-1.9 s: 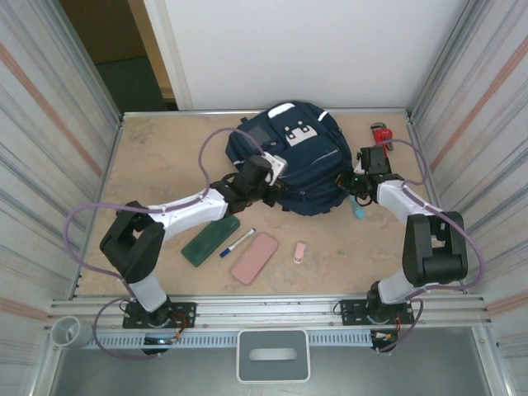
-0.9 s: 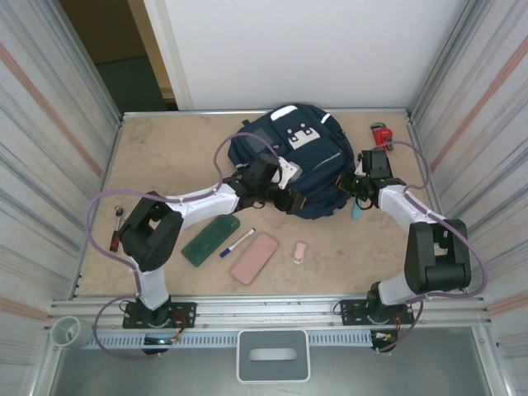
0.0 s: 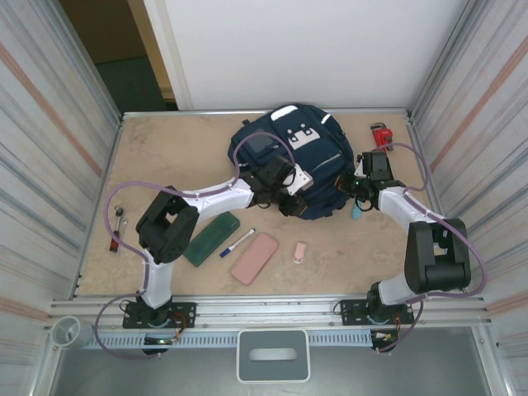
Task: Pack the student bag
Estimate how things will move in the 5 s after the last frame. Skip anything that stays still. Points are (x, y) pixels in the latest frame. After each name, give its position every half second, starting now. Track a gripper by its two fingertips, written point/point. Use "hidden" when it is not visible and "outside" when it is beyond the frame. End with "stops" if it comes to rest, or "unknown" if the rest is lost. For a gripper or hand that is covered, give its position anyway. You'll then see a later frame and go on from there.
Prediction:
robot's left gripper: (297, 202)/(303, 208) (297, 200)/(300, 202) (297, 200)/(302, 205) (298, 200)/(304, 204) (299, 202)/(303, 204) (292, 196)/(292, 197) (293, 203)/(297, 205) stops
robot's right gripper: (338, 183)/(338, 183) (338, 183)/(338, 183) (338, 184)/(338, 184) (338, 185)/(338, 185) (338, 185)/(338, 185) (341, 188)/(341, 188) (340, 187)/(344, 189) (324, 171)/(335, 174) (321, 176)/(331, 182) (324, 177)/(333, 183) (327, 175)/(327, 176)

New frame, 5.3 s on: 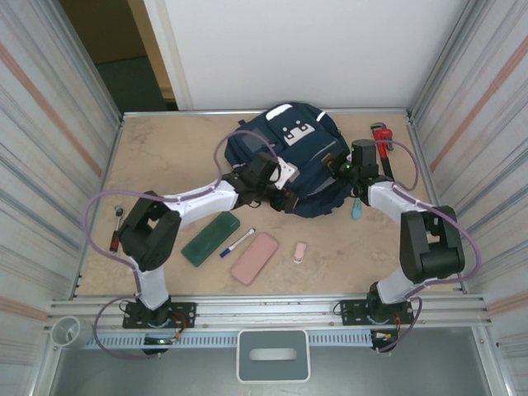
navy blue backpack: (291, 158) (291, 158) (291, 158) (290, 158) (290, 159) (290, 159) (288, 160) (282, 162) (278, 162) stops
robot's left gripper: (289, 196)/(295, 201) (287, 192)/(296, 198) (291, 201)/(300, 205) (287, 195)/(300, 200) (291, 194)/(299, 197) (293, 196)/(295, 196) (288, 198)/(288, 199) (285, 204)/(285, 204) stops
robot's right gripper: (324, 161)/(324, 161) (321, 154)/(321, 154) (318, 151)/(318, 151) (315, 148)/(315, 148) (315, 147)/(315, 147) (317, 148)/(317, 148) (318, 154)/(318, 154) (310, 156)/(310, 156) (308, 159)/(308, 159) stops

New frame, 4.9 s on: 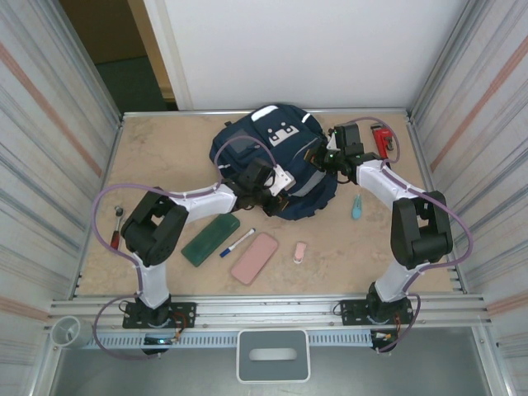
robot's left gripper: (284, 200)/(285, 202) (282, 201)/(282, 201) (283, 200)/(283, 200) (288, 200)/(289, 200) (287, 202)/(288, 202) (284, 199)/(287, 202) (283, 197)/(287, 201) (280, 196)/(283, 199) (278, 195)/(281, 197) (272, 195)/(272, 195) (263, 189)/(264, 190)
robot's right gripper: (306, 158)/(306, 158) (308, 161)/(309, 161) (309, 167)/(318, 170) (305, 197)/(321, 205) (301, 193)/(313, 200) (307, 197)/(307, 197) (308, 197)/(308, 197) (307, 198)/(307, 198) (307, 197)/(307, 197) (309, 197)/(309, 197) (318, 191)/(318, 191)

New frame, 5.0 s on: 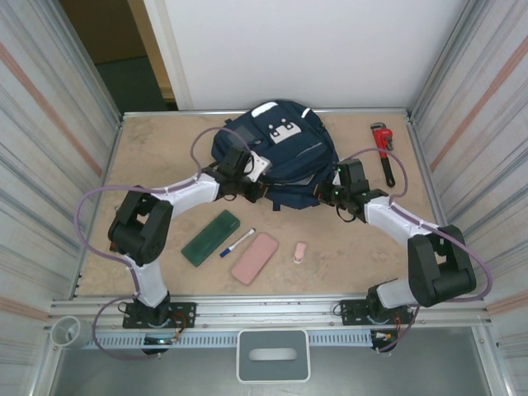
pink pencil case: (254, 258) (254, 258) (254, 258) (254, 258) (254, 258) (254, 258) (254, 258) (247, 256) (260, 250) (277, 220) (290, 177)
robot's left gripper: (262, 189)/(263, 189) (235, 178)/(236, 178) (261, 165)/(279, 178) (289, 174)/(301, 190) (277, 161)/(278, 161) (273, 150)/(273, 150) (273, 150)/(274, 150) (273, 151)/(274, 151) (273, 151)/(273, 152) (272, 146)/(273, 146) (271, 130)/(271, 130)
robot's right gripper: (319, 191)/(319, 191) (322, 197)/(322, 197) (317, 201)/(324, 204) (332, 199)/(346, 205) (296, 210)/(318, 210) (251, 253)/(279, 249) (243, 255)/(271, 253) (234, 258)/(262, 250) (255, 255)/(278, 249) (260, 236)/(280, 233) (288, 174)/(304, 181)

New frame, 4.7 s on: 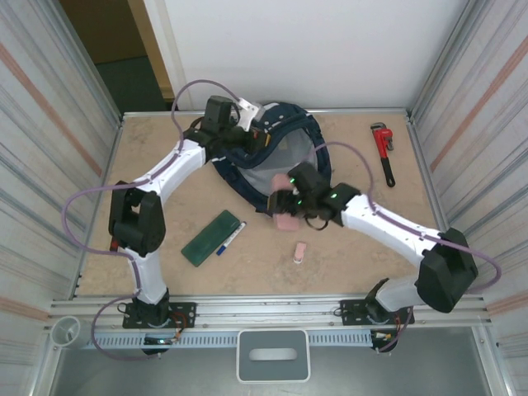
pink pencil case: (285, 202) (293, 160) (279, 154) (273, 151) stops
dark green case: (210, 238) (210, 238) (210, 238) (210, 238) (210, 238) (210, 238) (220, 238) (236, 239) (244, 241) (244, 242) (234, 237)
white marker with blue cap: (231, 238) (231, 238) (231, 238) (231, 238) (231, 238) (231, 238) (237, 243) (265, 261) (280, 271) stops
robot's right gripper: (274, 205)/(292, 207) (283, 158)/(297, 168) (275, 151)/(286, 160) (272, 156)/(280, 162) (227, 221)/(246, 200) (187, 250)/(199, 224) (205, 258)/(213, 236) (233, 260)/(242, 237) (242, 271)/(253, 250) (244, 262)/(263, 249) (229, 240)/(253, 232)

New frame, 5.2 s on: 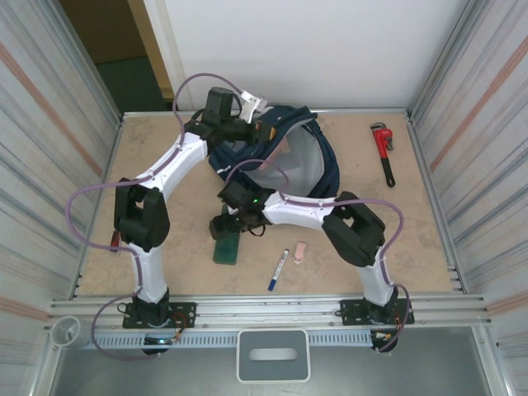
dark green case: (229, 233) (219, 236) (237, 231) (289, 183) (291, 162) (285, 152) (283, 149) hidden hidden hidden hidden
robot's left gripper: (274, 132)/(275, 132) (274, 133)/(275, 133) (274, 133)/(275, 133) (275, 132)/(275, 132) (278, 134)/(278, 135) (279, 138)/(280, 138) (279, 142)/(279, 142) (277, 158)/(290, 168) (213, 151)/(229, 147) (230, 160)/(232, 159) (222, 176)/(223, 176)
robot's right gripper: (217, 233)/(242, 224) (207, 242)/(232, 228) (231, 239)/(249, 231) (280, 188)/(297, 190) (282, 156)/(301, 165) (285, 156)/(292, 160) (282, 158)/(296, 167) (302, 174)/(321, 179) (290, 181)/(305, 184) (295, 185)/(311, 186) (286, 158)/(303, 159)

